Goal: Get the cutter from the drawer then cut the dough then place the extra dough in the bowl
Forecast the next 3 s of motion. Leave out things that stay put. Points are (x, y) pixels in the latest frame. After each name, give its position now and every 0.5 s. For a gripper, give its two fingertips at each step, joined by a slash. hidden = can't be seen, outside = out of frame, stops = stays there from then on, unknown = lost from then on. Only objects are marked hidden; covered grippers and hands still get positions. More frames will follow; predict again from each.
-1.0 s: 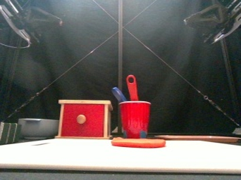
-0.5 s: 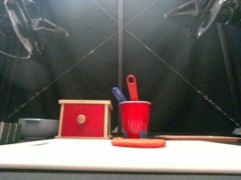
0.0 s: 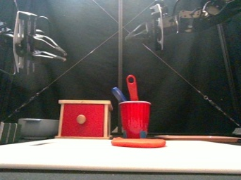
left gripper: (66, 54)/(66, 60) (67, 77)/(60, 91) (77, 97)/(67, 109) (83, 110)/(71, 121) (87, 113)/(75, 124) (87, 118)/(79, 125) (86, 118)/(78, 126)
right gripper: (126, 39)/(127, 41) (104, 70)/(105, 71) (98, 91)/(100, 92) (95, 101)/(99, 101) stops

